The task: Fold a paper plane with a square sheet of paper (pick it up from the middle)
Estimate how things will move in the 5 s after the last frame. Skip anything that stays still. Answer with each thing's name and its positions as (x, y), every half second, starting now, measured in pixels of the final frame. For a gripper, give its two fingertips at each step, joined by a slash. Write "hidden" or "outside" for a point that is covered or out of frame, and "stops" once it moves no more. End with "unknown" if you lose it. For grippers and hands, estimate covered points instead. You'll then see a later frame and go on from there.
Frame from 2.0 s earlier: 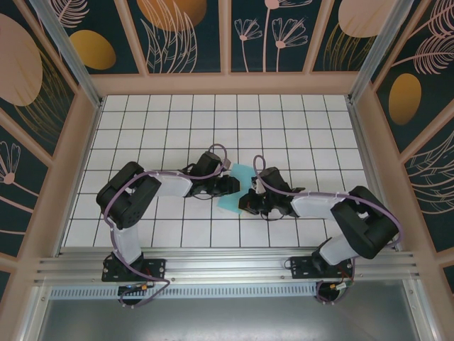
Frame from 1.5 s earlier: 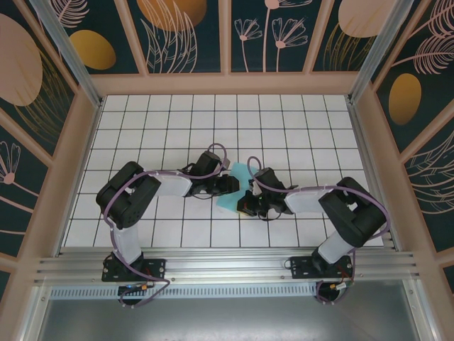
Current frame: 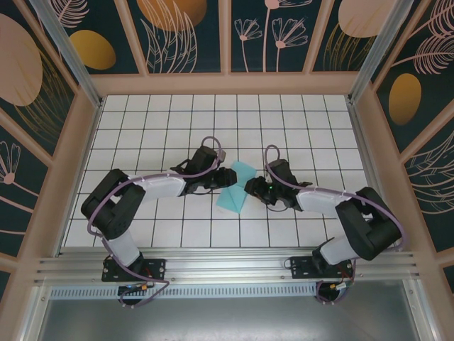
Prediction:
light blue folded paper: (236, 187) (236, 187) (236, 187) (236, 187) (236, 187) (235, 183) (242, 166) (258, 172) (244, 187) stops
robot's left gripper: (230, 181)/(236, 179) (229, 187)/(234, 186) (229, 188)/(234, 187) (229, 188)/(234, 187) (228, 187)/(233, 186) (225, 177)/(231, 176) (201, 167)/(210, 164) (170, 170)/(180, 164) (160, 172)/(169, 165) (197, 175)/(205, 172) (227, 175)/(234, 172)
robot's right gripper: (246, 189)/(253, 193) (243, 190)/(249, 194) (242, 190)/(248, 194) (239, 188)/(245, 193) (238, 192)/(242, 195) (239, 193)/(241, 194) (243, 176)/(244, 176) (263, 187)/(263, 187) (225, 195)/(232, 194) (249, 181)/(258, 185) (252, 187)/(259, 191)

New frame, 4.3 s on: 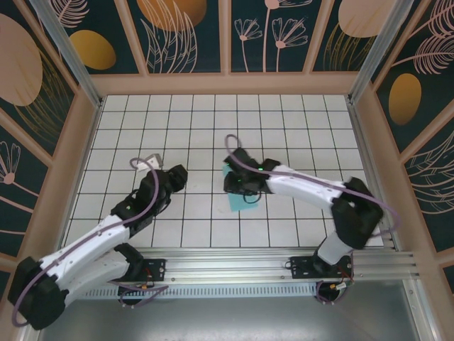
robot's left gripper: (173, 173)/(182, 168) (219, 175)/(227, 173) (228, 181)/(235, 178) stops
robot's right gripper: (229, 187)/(239, 188) (255, 187)/(263, 191) (250, 188)/(257, 192) (247, 189)/(253, 192) (249, 187)/(256, 191) (248, 187)/(253, 191) (247, 187)/(252, 191) (244, 186)/(250, 189) (243, 184)/(249, 188) (245, 191)/(251, 195) (246, 186)/(249, 188)

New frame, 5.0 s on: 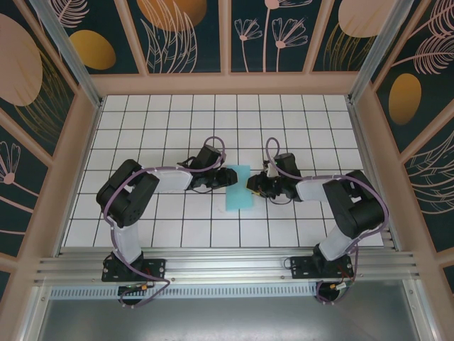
robot's left gripper: (228, 182)/(236, 180) (226, 182)/(237, 184) (237, 199)/(250, 209) (240, 199)/(247, 205) (242, 199)/(243, 200) (241, 200)/(242, 200) (240, 202)/(240, 203) (235, 199)/(236, 200) (232, 198)/(233, 199) (229, 198)/(229, 199) (228, 199)/(229, 200)
robot's right gripper: (246, 186)/(249, 188) (247, 187)/(248, 188) (247, 188)/(248, 188) (247, 188)/(248, 189) (247, 187)/(249, 190) (250, 178)/(254, 181) (243, 176)/(245, 177) (241, 181)/(243, 181) stops

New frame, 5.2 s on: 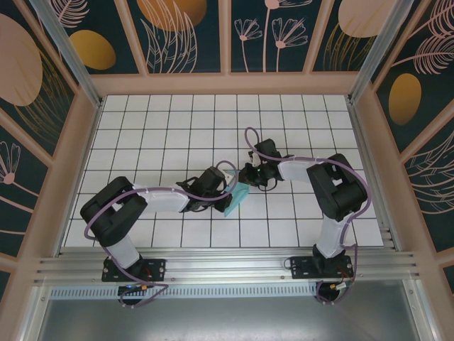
robot's right gripper: (239, 181)/(242, 182) (239, 181)/(242, 182) (239, 180)/(242, 181) (243, 177)/(244, 177) (237, 192)/(238, 192) (239, 197)/(240, 197) (240, 191)/(242, 192) (243, 195)/(244, 195) (245, 190)/(246, 190) (246, 191)/(247, 191) (240, 200)/(240, 200)

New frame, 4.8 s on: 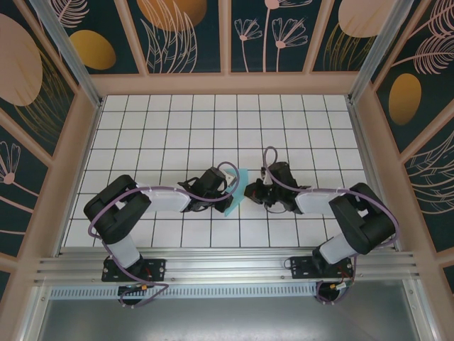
robot's right gripper: (244, 193)/(244, 193) (238, 201)/(238, 201) (237, 203)/(238, 204) (235, 206)/(235, 206) (233, 206)/(233, 206) (232, 207)/(232, 207) stops

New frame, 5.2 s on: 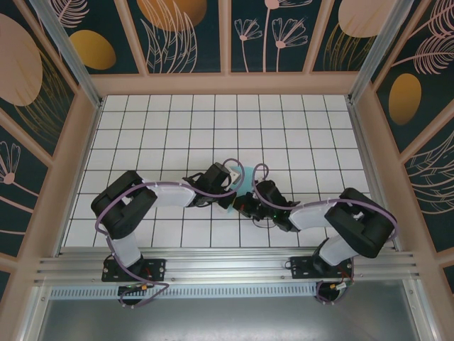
robot's left gripper: (232, 197)/(233, 197) (232, 196)/(233, 197) (231, 196)/(235, 198) (222, 181)/(227, 182) (240, 200)/(241, 200) (237, 204)/(238, 204) (231, 207)/(233, 207) (226, 211)/(228, 211) (234, 200)/(237, 200) (236, 204)/(239, 203) (231, 208)/(235, 207)
robot's right gripper: (233, 204)/(233, 205) (242, 185)/(243, 185) (242, 191)/(242, 191) stops

